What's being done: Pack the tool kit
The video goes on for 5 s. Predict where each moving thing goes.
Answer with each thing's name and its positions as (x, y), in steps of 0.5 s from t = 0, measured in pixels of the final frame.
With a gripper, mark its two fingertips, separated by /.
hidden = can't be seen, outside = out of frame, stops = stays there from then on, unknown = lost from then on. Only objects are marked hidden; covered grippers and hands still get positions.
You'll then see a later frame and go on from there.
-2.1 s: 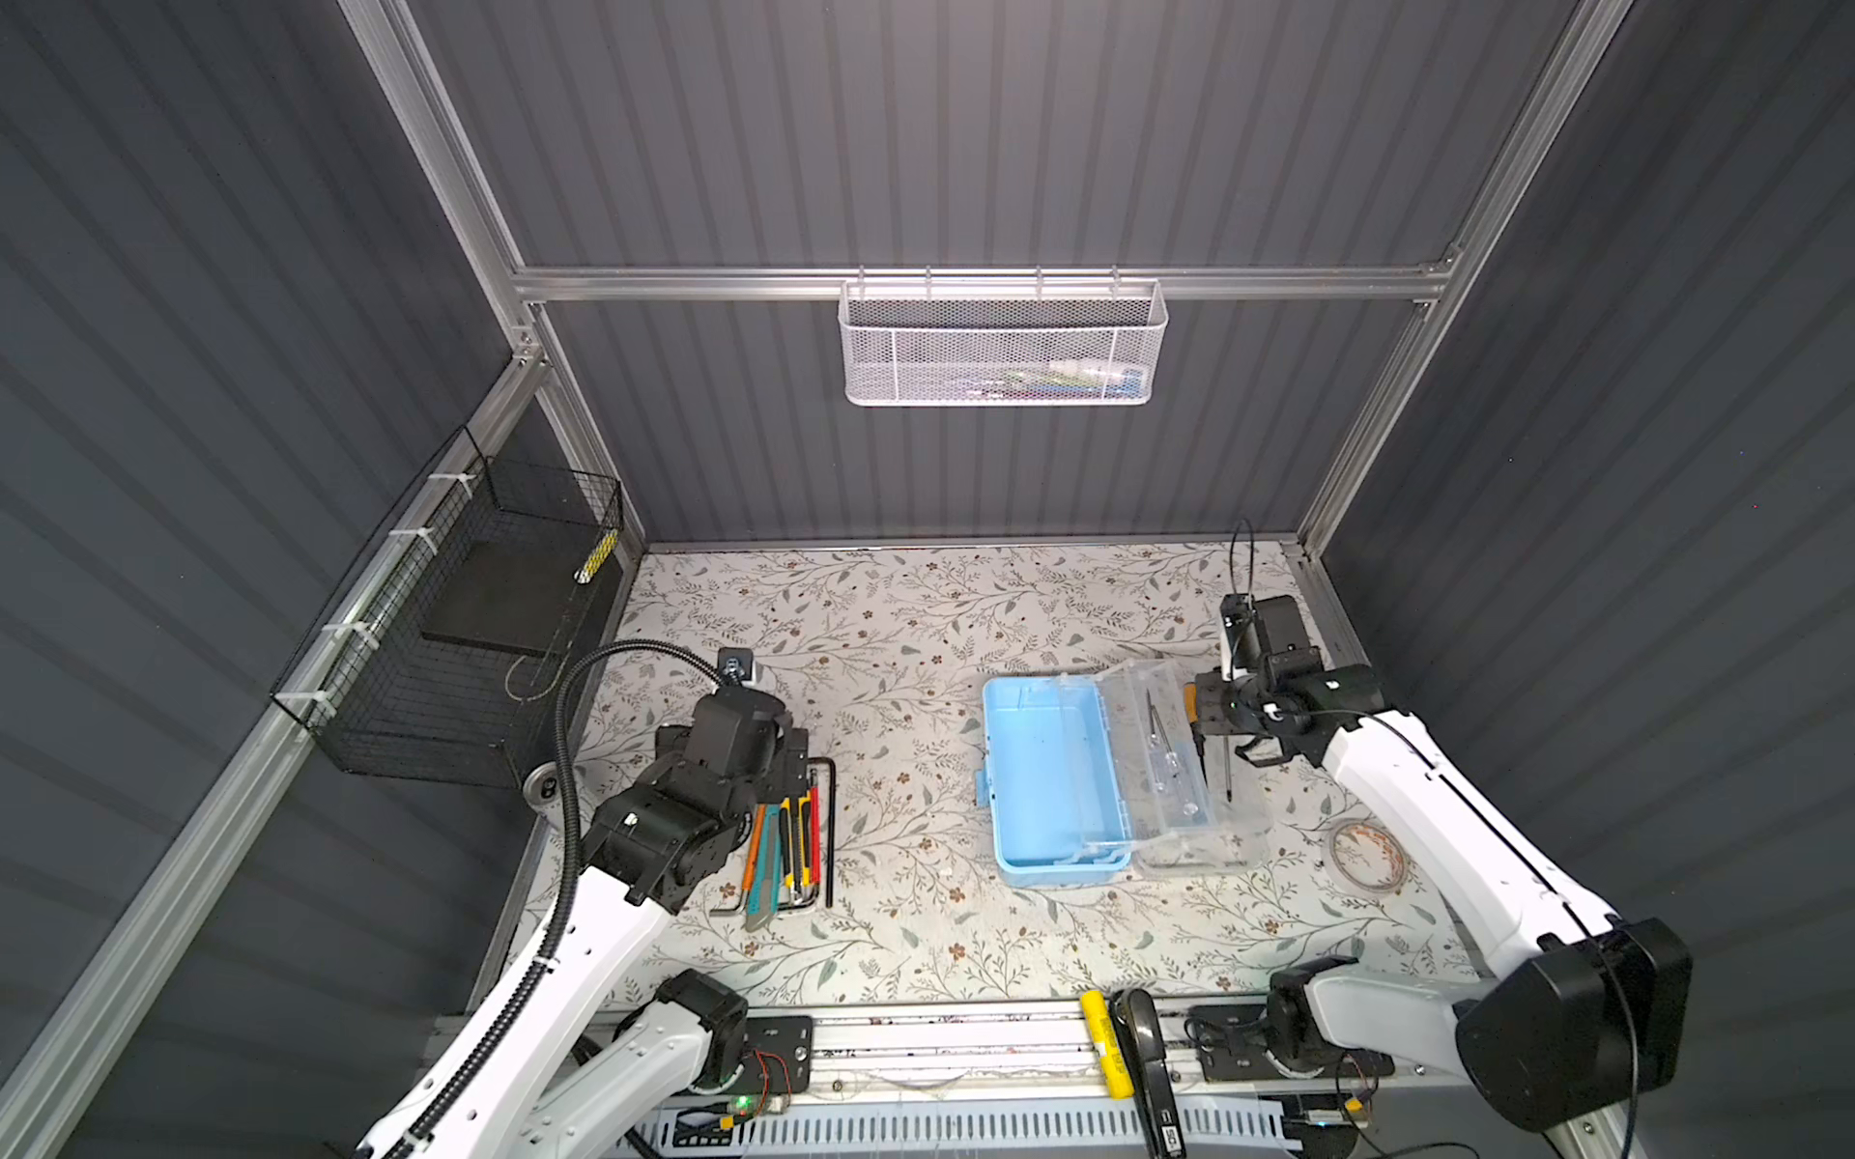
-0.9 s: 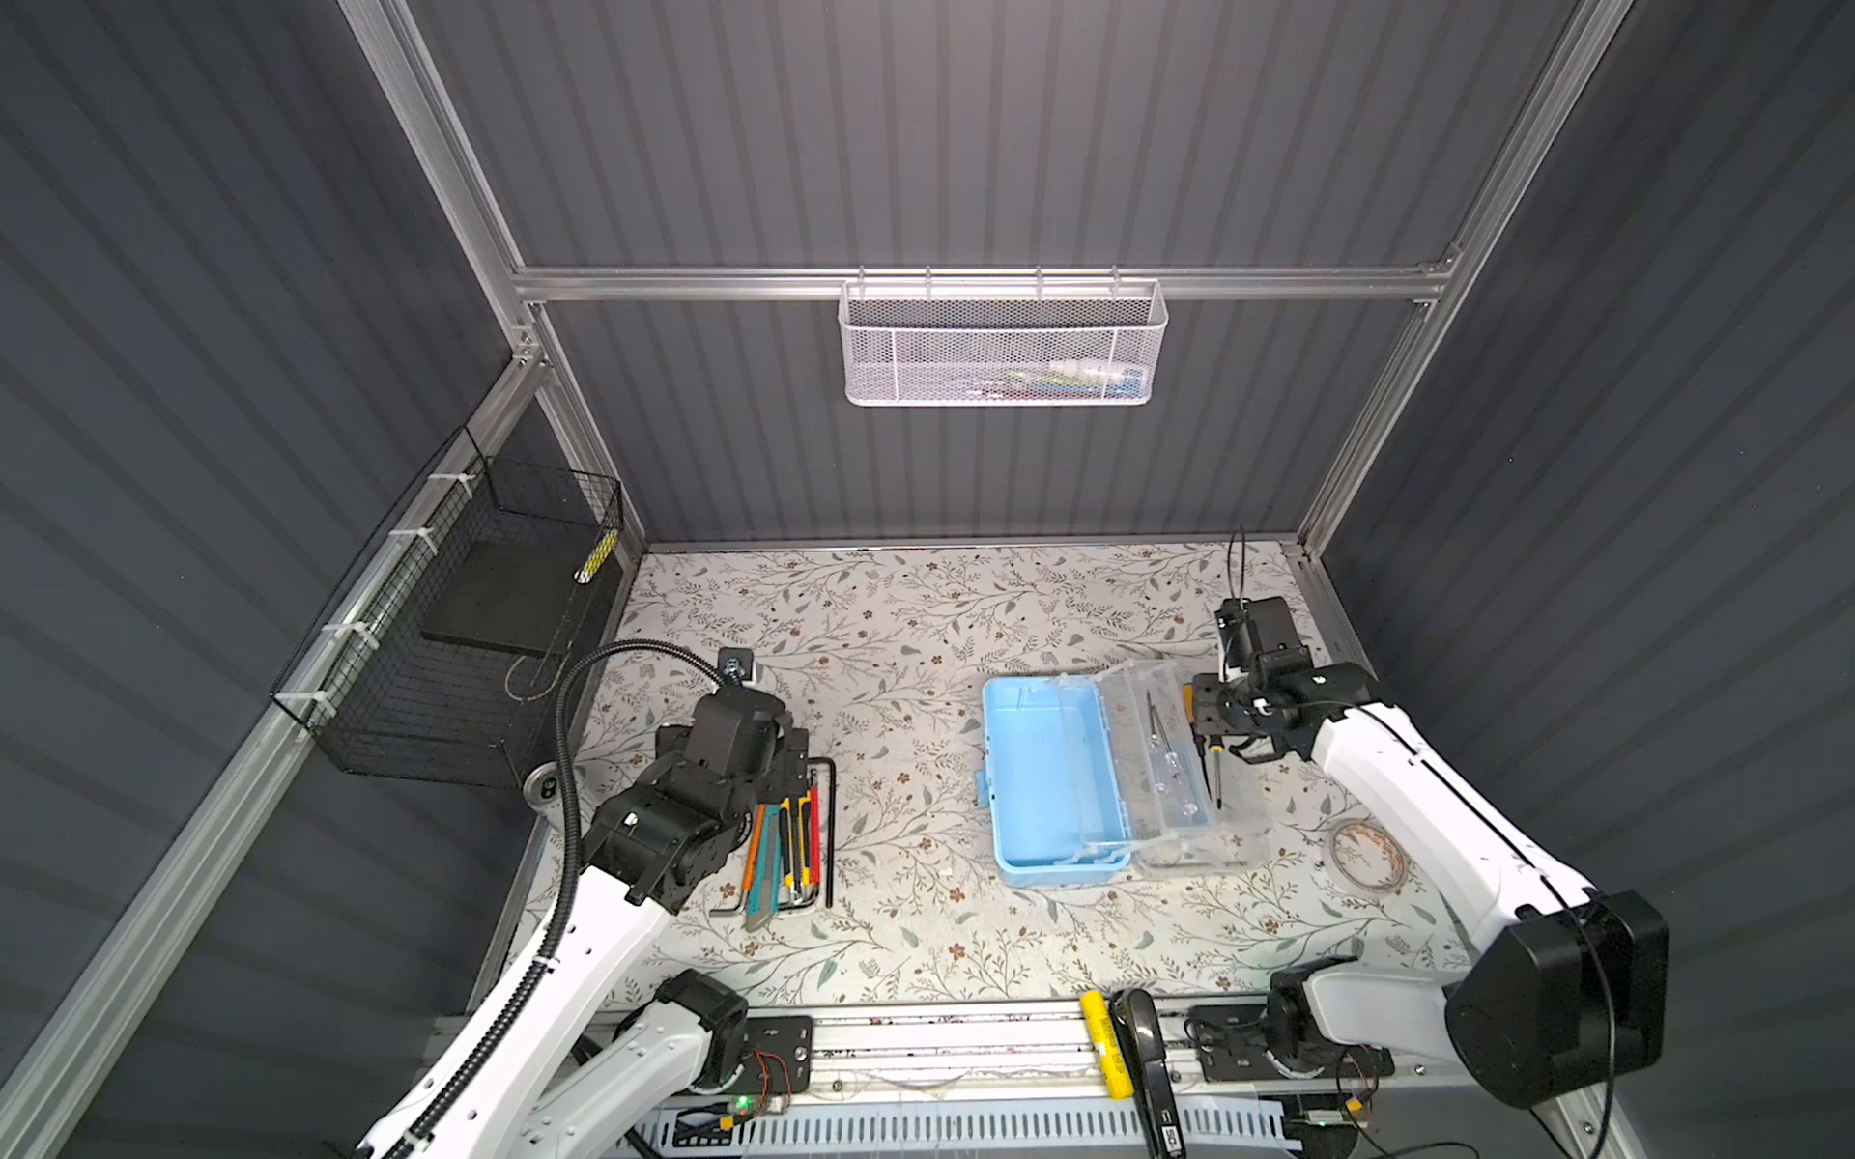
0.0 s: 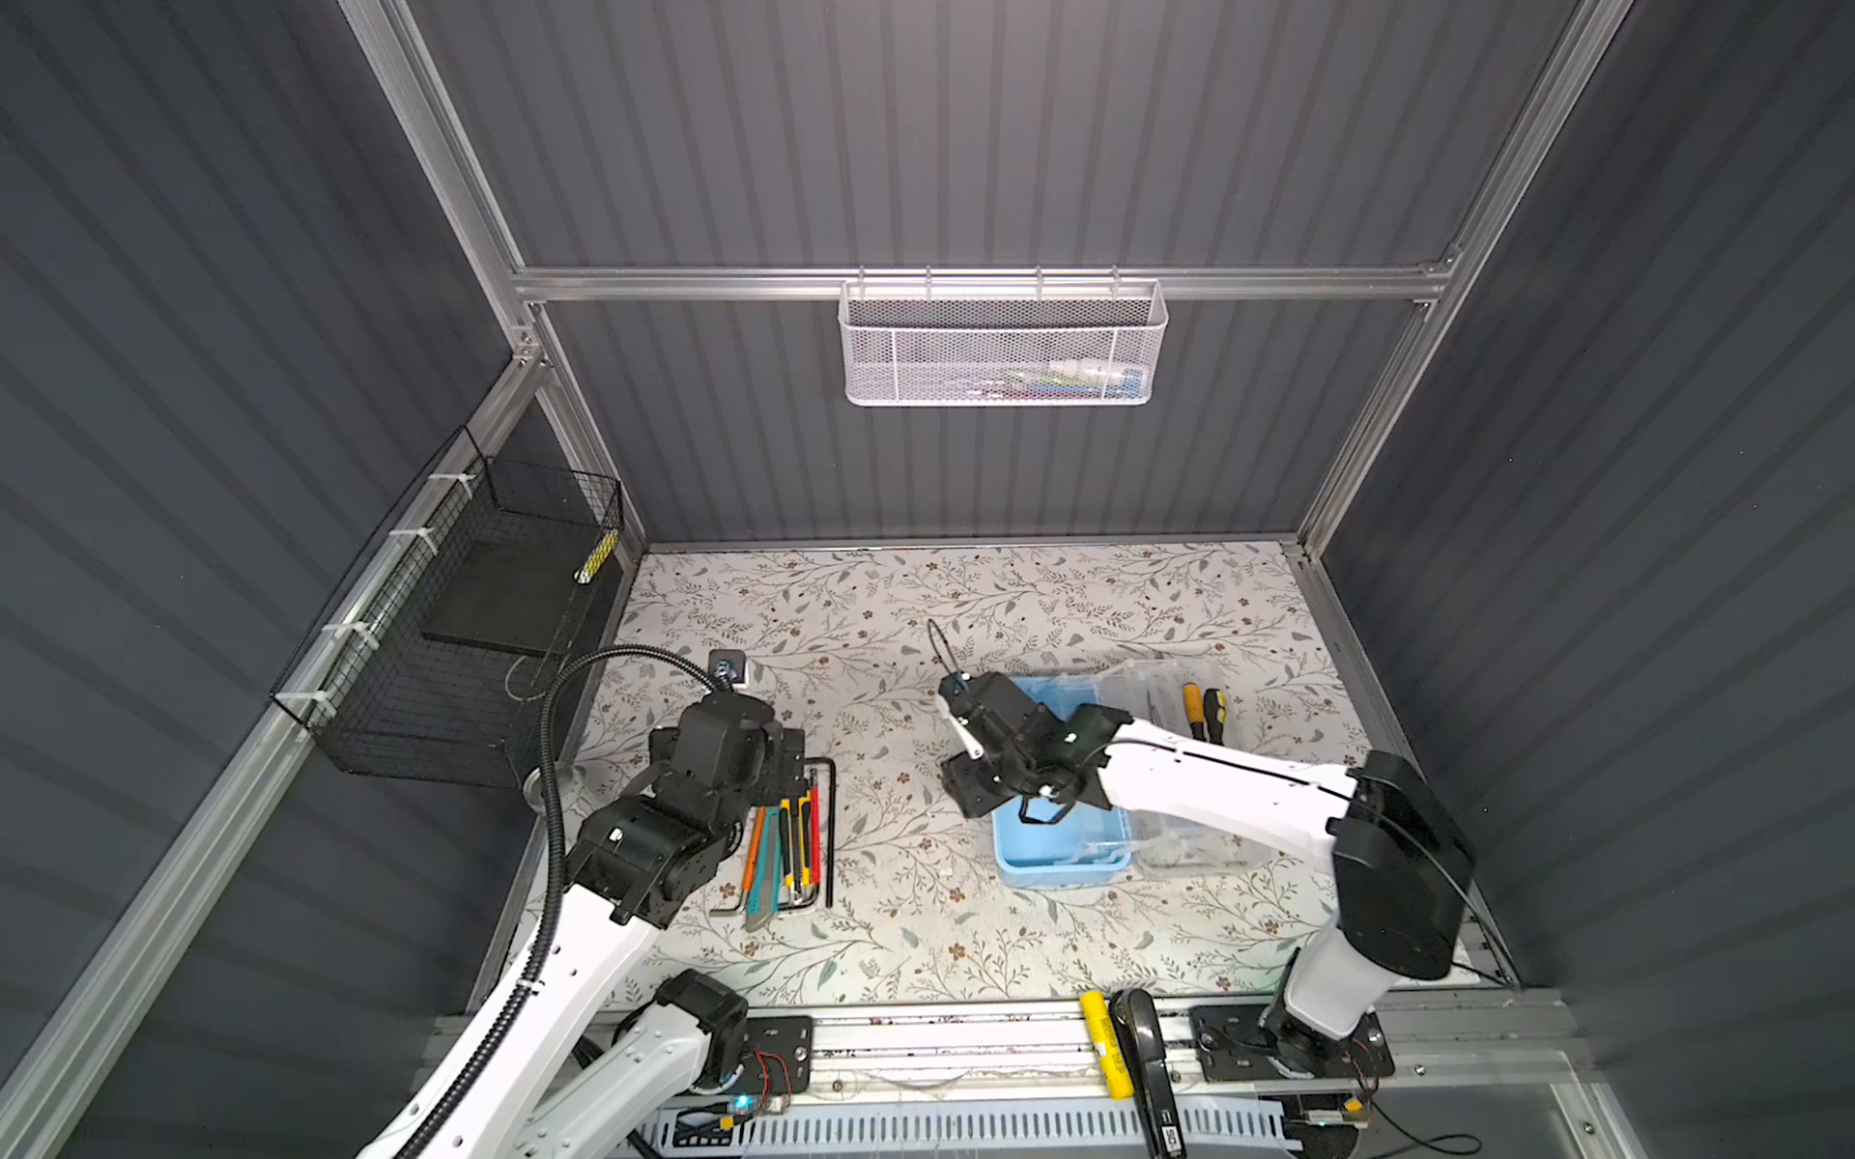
black hex key: (829, 826) (829, 826) (829, 826) (841, 826) (863, 818) (883, 806) (896, 794) (927, 774) (998, 763) (1038, 771) (1045, 779)
robot's right gripper: (945, 783)/(978, 764) (858, 833)/(888, 814) (820, 830)/(851, 809) (825, 825)/(852, 803) (873, 817)/(891, 801) (871, 811)/(879, 804) (885, 794)/(889, 792) (908, 761)/(912, 759) (987, 736)/(991, 735) (1035, 751)/(1039, 751) (1041, 765)/(1045, 765)

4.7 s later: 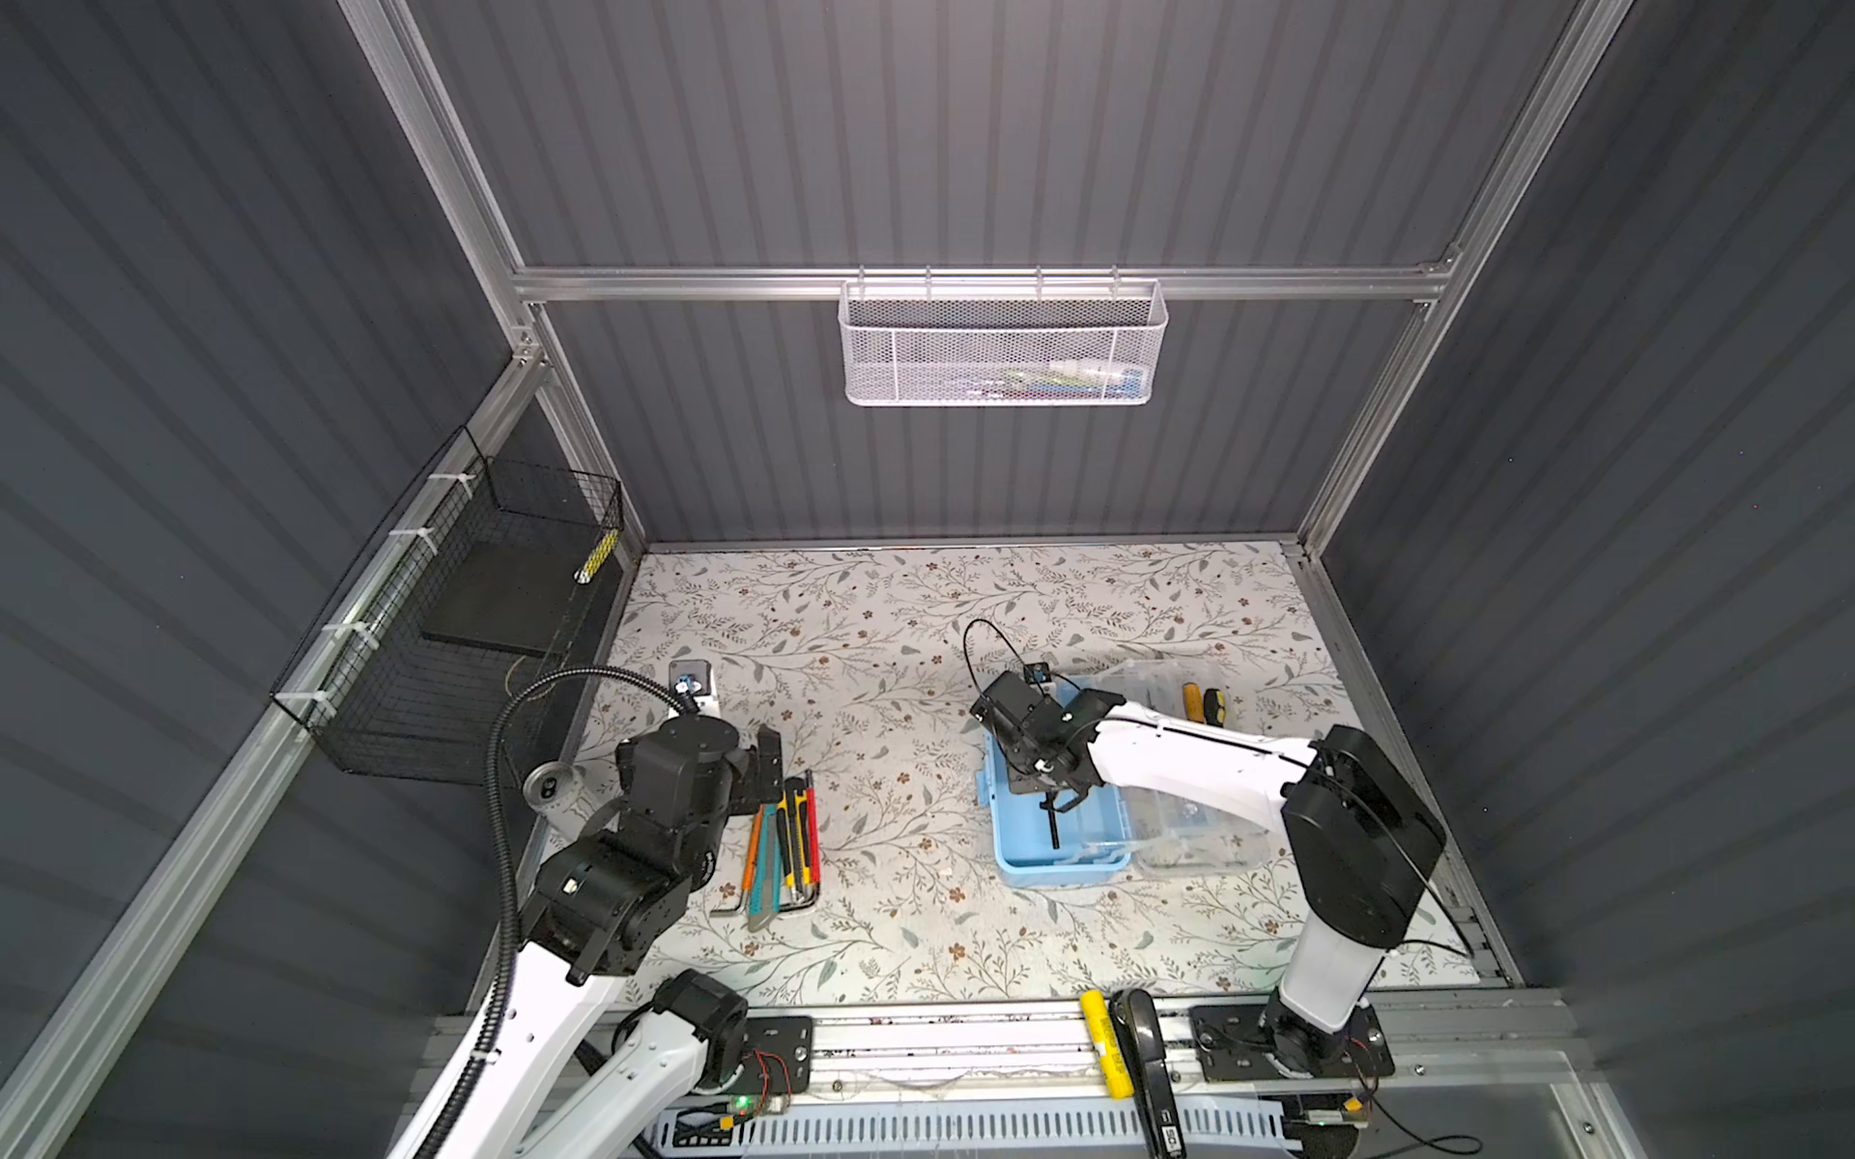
red hex key: (815, 843) (815, 843) (815, 843) (815, 843) (815, 843) (815, 843) (818, 843) (835, 840) (870, 832) (874, 830) (896, 824)
robot's right gripper: (1040, 762)/(1044, 761) (1039, 765)/(1045, 764) (1029, 755)/(1053, 752) (893, 778)/(930, 758) (846, 825)/(877, 803) (820, 836)/(846, 819) (805, 837)/(824, 824) (830, 822)/(843, 812) (853, 815)/(872, 801) (863, 813)/(865, 811) (878, 813)/(881, 811)

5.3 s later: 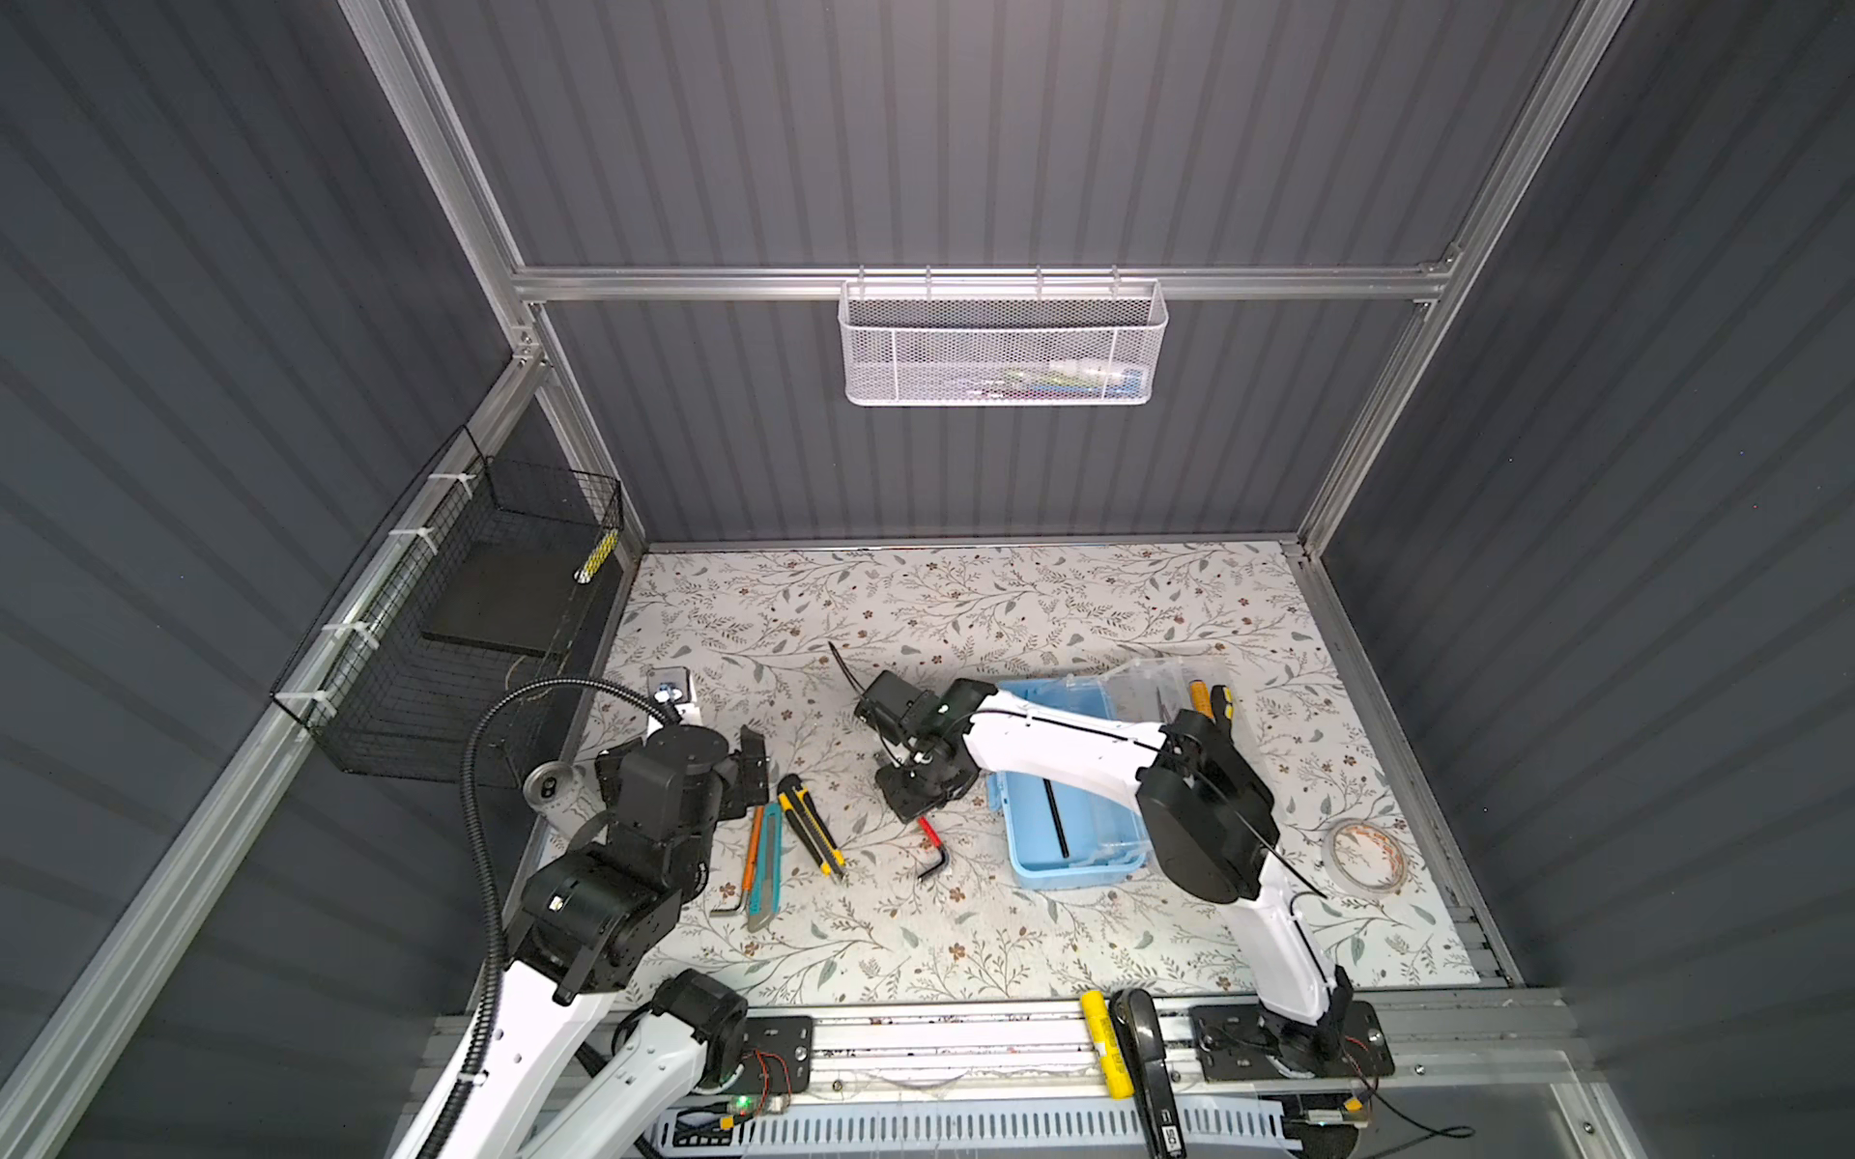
red hex key: (919, 817) (993, 786) (1041, 788) (1048, 796) (1041, 795) stops
robot's right gripper: (903, 804)/(906, 802) (966, 756)/(969, 755) (1035, 757)/(1039, 756) (1031, 776)/(1034, 775) (1021, 780)/(1031, 776) (1011, 750)/(1034, 743) (875, 796)/(902, 775) (808, 833)/(842, 804) (801, 844)/(836, 814) (791, 845)/(821, 818) (805, 837)/(823, 820)

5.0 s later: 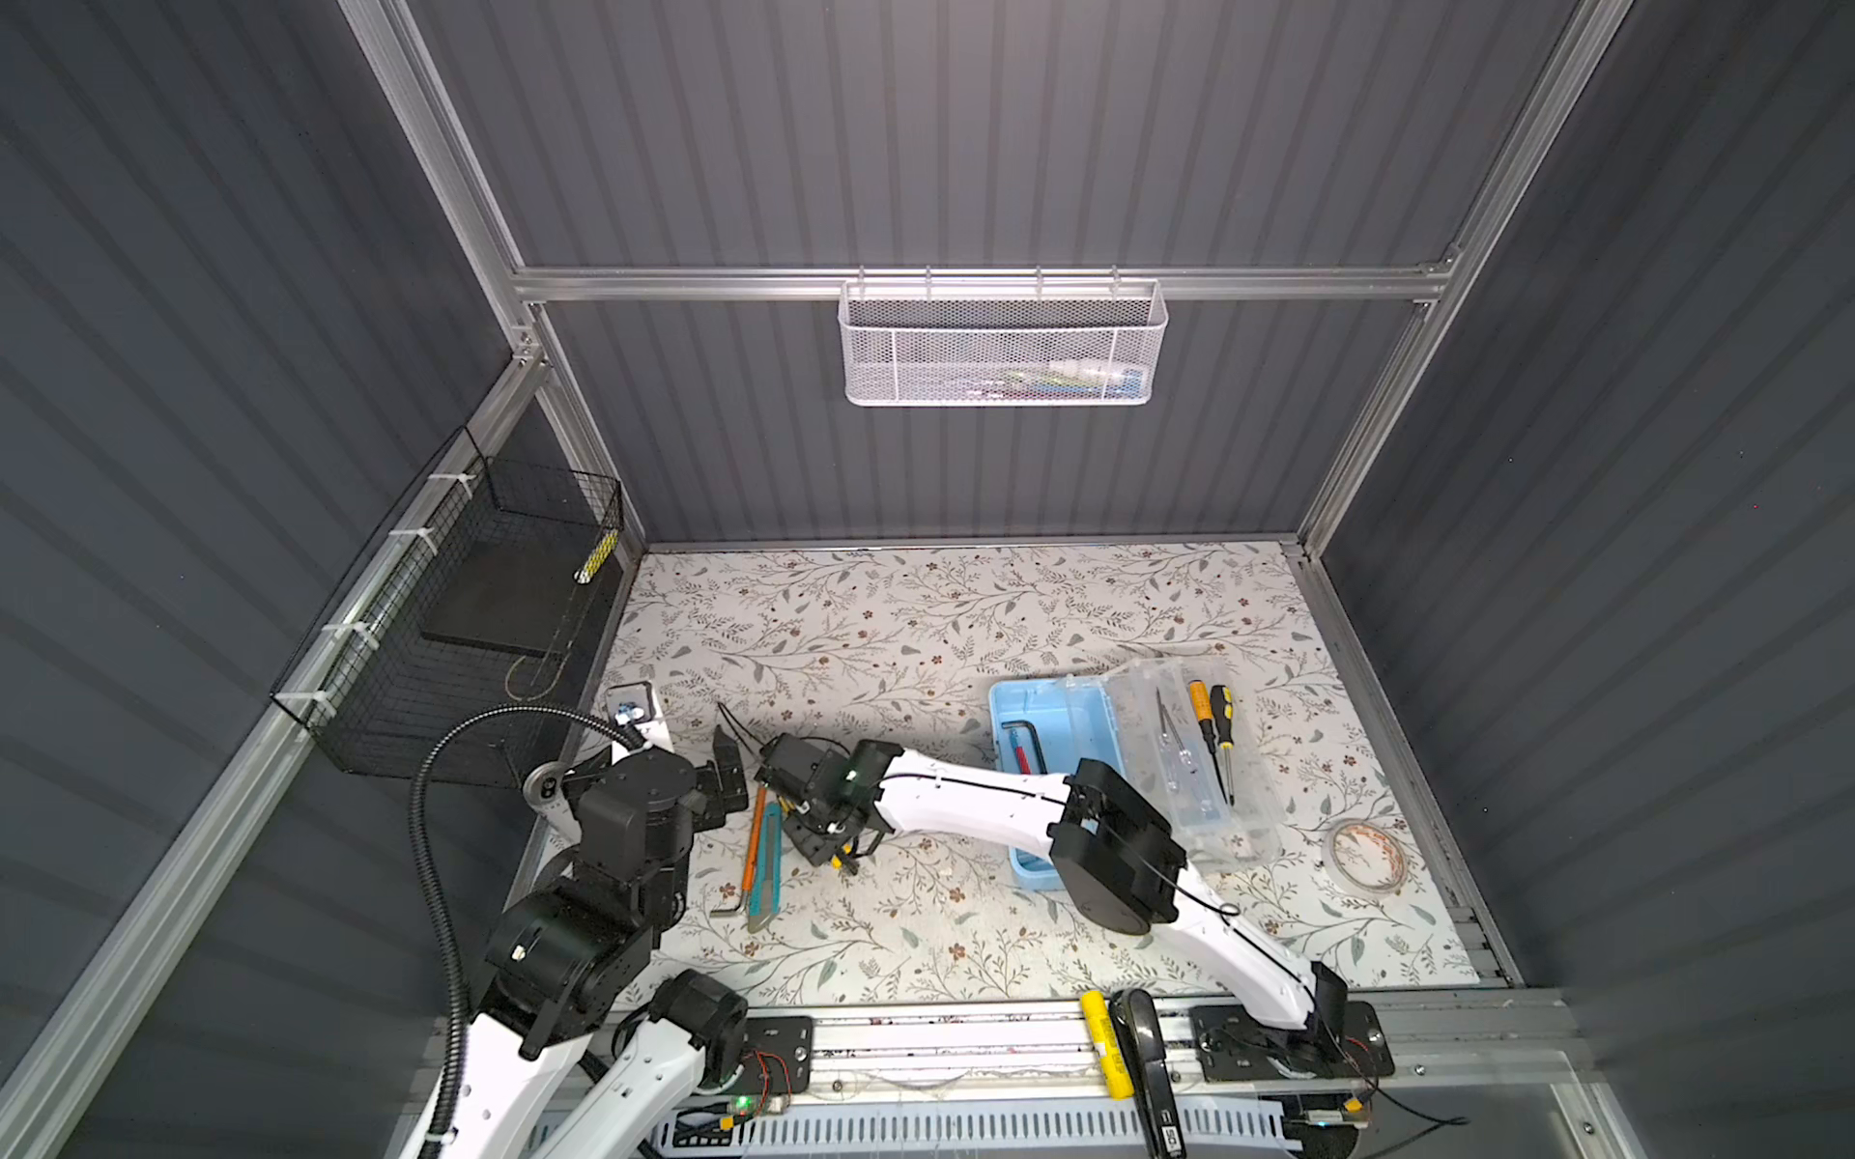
yellow and black utility knife: (812, 823) (833, 809) (962, 733) (1052, 742) (1109, 758) stops
teal utility knife: (765, 863) (765, 863) (765, 863) (765, 863) (765, 863) (765, 863) (765, 863) (765, 863) (781, 862) (827, 847) (858, 834)
orange hex key: (751, 846) (751, 846) (751, 846) (751, 846) (751, 846) (751, 846) hidden hidden hidden hidden (820, 823)
robot's left gripper: (617, 750)/(719, 732) (618, 749)/(719, 732) (622, 748)/(723, 732) (653, 741)/(749, 732) (686, 782)/(772, 759) (707, 825)/(786, 791) (742, 849)/(813, 815) (742, 865)/(811, 827) (756, 857)/(822, 818) (835, 843)/(897, 809) (736, 811)/(810, 769)
robot's right gripper: (804, 838)/(823, 820) (826, 822)/(845, 806) (944, 732)/(966, 724) (1071, 737)/(1095, 735) (1095, 757)/(1119, 755) (1084, 750)/(1129, 744) (1048, 747)/(1089, 736) (1042, 758)/(1080, 744) (1039, 762)/(1078, 748) (963, 773)/(1000, 754) (900, 847)/(928, 812)

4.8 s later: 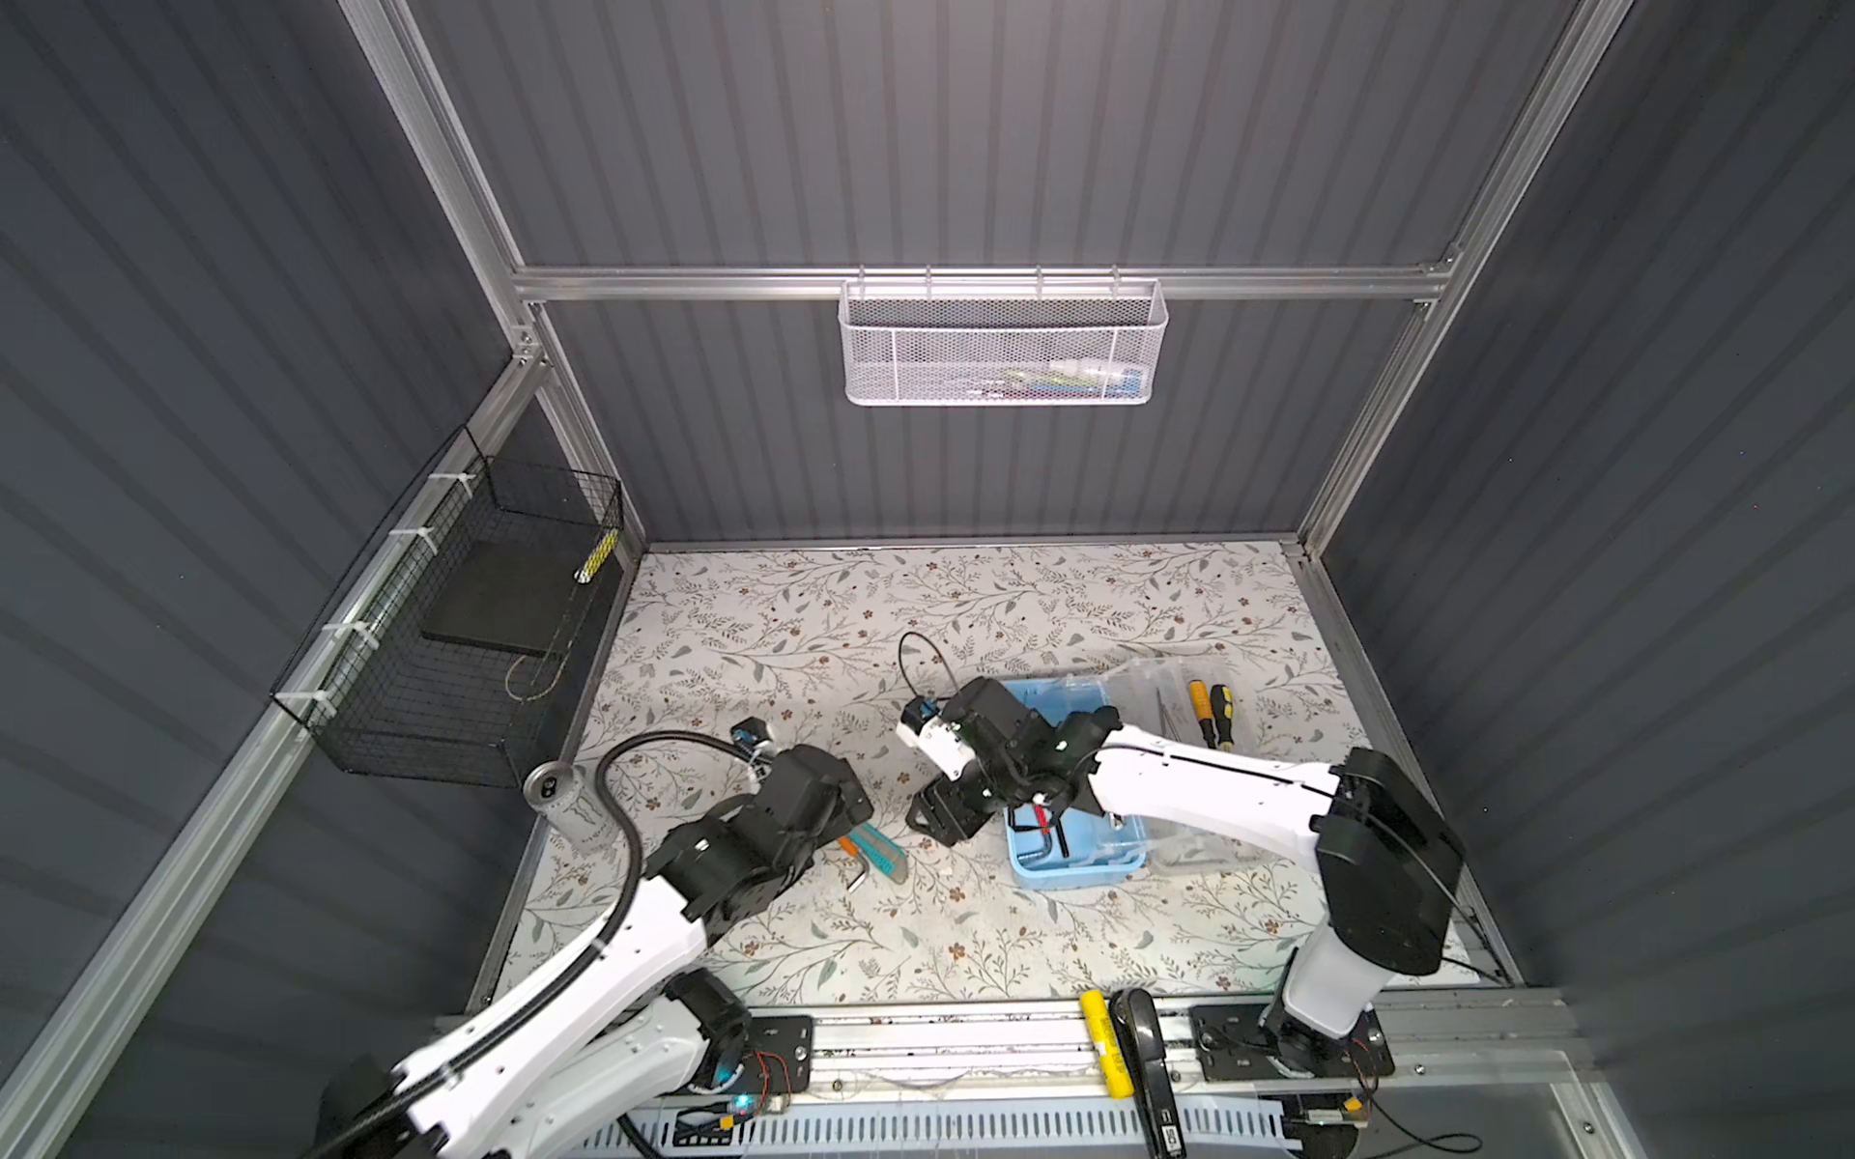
teal utility knife: (858, 834) (858, 834) (858, 834) (858, 834) (871, 802) (910, 761) (1042, 726) (1110, 745) hidden hidden (1142, 756)
robot's left gripper: (782, 815)/(852, 778) (687, 824)/(770, 783) (663, 833)/(747, 790) (661, 832)/(747, 792) (660, 832)/(747, 792) (669, 825)/(756, 788) (676, 821)/(763, 787) (686, 817)/(773, 786) (688, 818)/(774, 787) (678, 808)/(767, 777) (657, 809)/(750, 779)
robot's right gripper: (909, 820)/(939, 791) (890, 883)/(914, 841) (879, 880)/(903, 840) (877, 868)/(895, 839) (884, 857)/(898, 838) (916, 796)/(935, 780) (1055, 765)/(1079, 759) (1117, 782)/(1142, 780) (1114, 771)/(1151, 767) (956, 791)/(987, 772) (836, 843)/(858, 818)

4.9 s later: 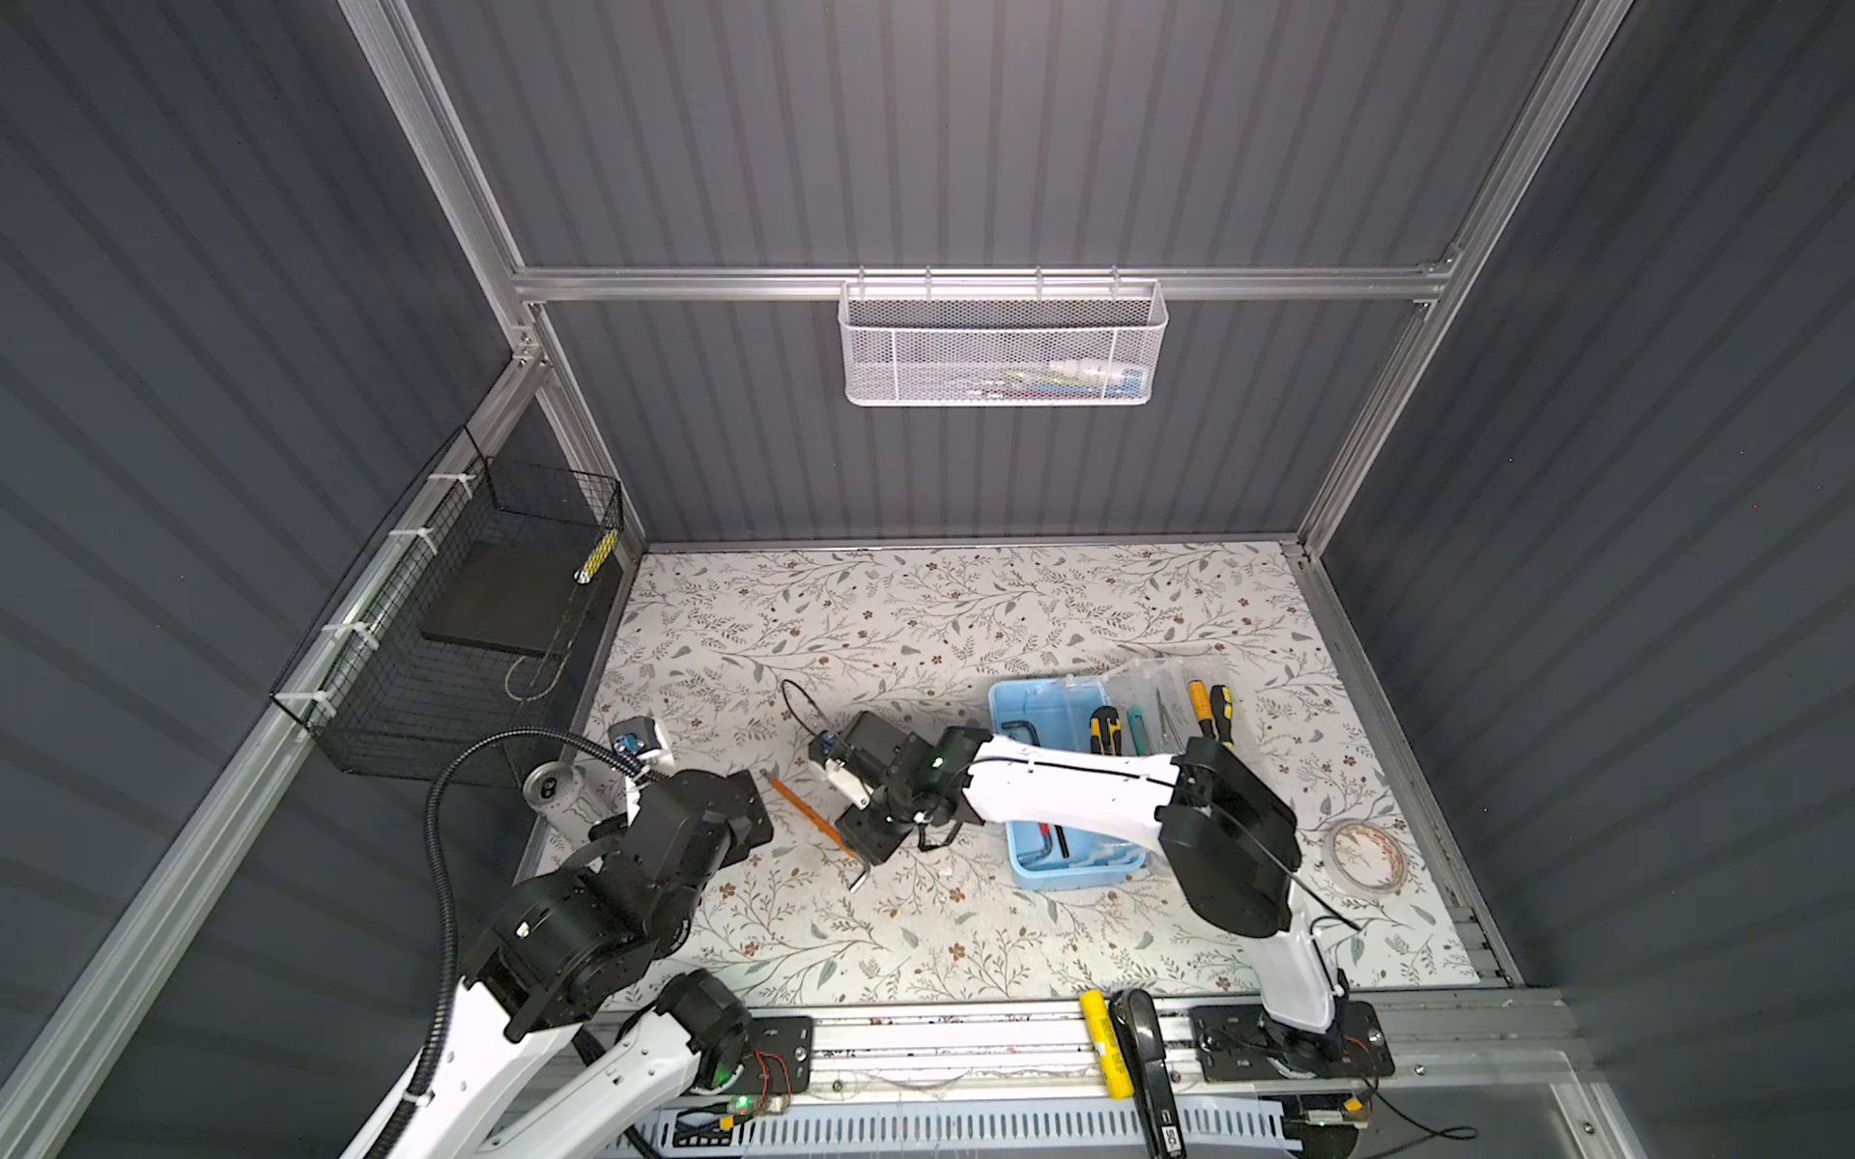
orange hex key: (820, 823) (820, 823) (820, 823) (820, 823) (905, 806) (1010, 785) (1056, 779) stops
robot's left gripper: (655, 809)/(748, 778) (660, 808)/(754, 781) (660, 807)/(754, 781) (664, 806)/(757, 780) (692, 790)/(783, 769) (739, 773)/(825, 762) (789, 776)/(869, 774) (807, 785)/(885, 786) (843, 782)/(917, 785) (933, 761)/(1002, 769) (945, 755)/(1013, 763)
robot's right gripper: (844, 841)/(867, 816) (826, 852)/(845, 828) (821, 849)/(836, 831) (826, 835)/(831, 831) (858, 797)/(863, 793) (1002, 763)/(1008, 761) (1054, 785)/(1060, 783) (1054, 792)/(1063, 788) (1036, 765)/(1057, 759) (1125, 748)/(1149, 746) (1164, 770)/(1188, 769)

